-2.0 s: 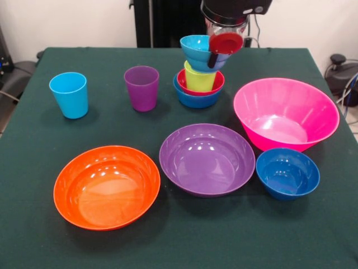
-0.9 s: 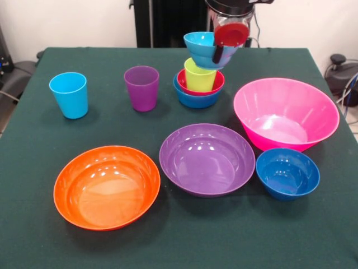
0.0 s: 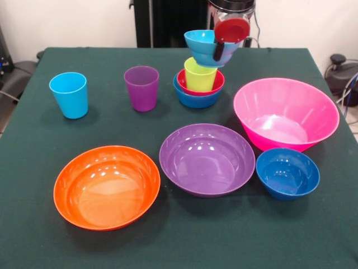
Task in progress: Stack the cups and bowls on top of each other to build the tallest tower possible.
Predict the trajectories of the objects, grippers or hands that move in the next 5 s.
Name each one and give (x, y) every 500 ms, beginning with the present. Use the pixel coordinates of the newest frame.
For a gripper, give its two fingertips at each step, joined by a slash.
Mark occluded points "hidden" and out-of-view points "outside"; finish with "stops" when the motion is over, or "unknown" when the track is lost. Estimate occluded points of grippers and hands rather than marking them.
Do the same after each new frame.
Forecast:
light blue bowl: (213, 48) (208, 49) (200, 55) (199, 58) (200, 59) (202, 58) (204, 56) (205, 54) (204, 51) (204, 50) (204, 48)
gripper: (214, 56)/(214, 56) (210, 58)/(210, 58) (200, 63)/(200, 63) (198, 66)/(198, 66) (200, 67)/(200, 67) (201, 67)/(201, 67) (206, 65)/(206, 65) (205, 63)/(205, 63) (203, 61)/(203, 61) (203, 59)/(203, 59) (203, 56)/(203, 56)

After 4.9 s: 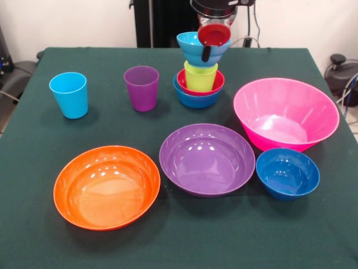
light blue bowl: (204, 49) (204, 47) (201, 47) (197, 48) (193, 52) stops
gripper: (203, 57)/(203, 57) (203, 55)/(203, 55) (200, 55)/(200, 55) (196, 55)/(196, 55) (191, 60)/(191, 60) stops

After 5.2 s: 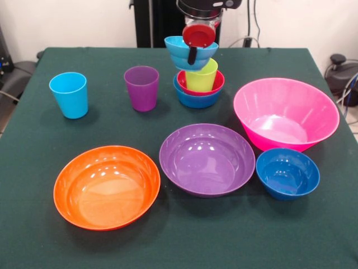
light blue bowl: (191, 53) (193, 52) (193, 52) (196, 52) (203, 54) (209, 56) (211, 57) (211, 56) (210, 55) (211, 50) (210, 48)
gripper: (189, 60)/(189, 60) (191, 60)/(191, 60) (191, 59)/(191, 59) (195, 60)/(195, 60) (204, 62)/(204, 62) (210, 65)/(210, 65) (211, 65)/(211, 65) (211, 65)/(211, 65) (211, 62)/(211, 62) (211, 56)/(211, 56) (209, 55)/(209, 55)

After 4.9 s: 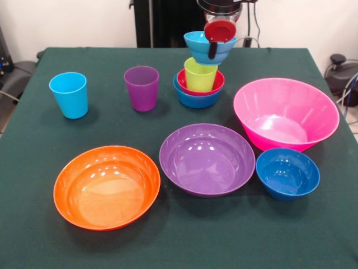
light blue bowl: (210, 48) (209, 48) (207, 49) (205, 49) (204, 49) (201, 48) (201, 48) (200, 48) (199, 49) stops
gripper: (210, 55)/(210, 55) (208, 56)/(208, 56) (207, 56)/(207, 56) (205, 58)/(205, 58) (203, 57)/(203, 57) (200, 56)/(200, 56) (199, 56)/(199, 56) (199, 56)/(199, 56) (197, 59)/(197, 59) stops

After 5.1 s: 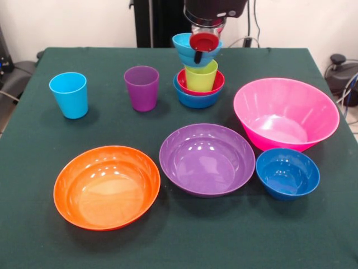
light blue bowl: (197, 49) (194, 48) (192, 48) (192, 48) (192, 48) (192, 48) (192, 48) (192, 48) (191, 47) (189, 46) (188, 45)
gripper: (195, 59)/(195, 59) (192, 57)/(192, 57) (189, 56)/(189, 56) (189, 56)/(189, 56) (189, 56)/(189, 56) (189, 56)/(189, 56) (189, 56)/(189, 56) (189, 56)/(189, 56) (189, 56)/(189, 56) (188, 55)/(188, 55) (186, 54)/(186, 54)

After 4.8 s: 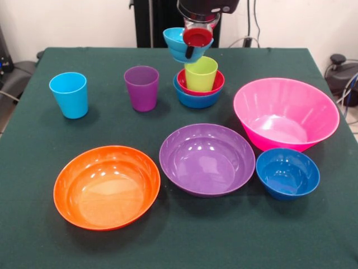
light blue bowl: (188, 45) (187, 45) (187, 45) (185, 47) (182, 51) (181, 53) (182, 53) (185, 52) (189, 54) (194, 56) (197, 57)
gripper: (187, 54)/(187, 54) (186, 54)/(186, 54) (186, 55)/(186, 55) (184, 56)/(184, 56) (180, 60)/(180, 60) (181, 62)/(181, 62) (182, 61)/(182, 61) (184, 60)/(184, 60) (189, 62)/(189, 62) (195, 64)/(195, 64) (198, 64)/(198, 64)

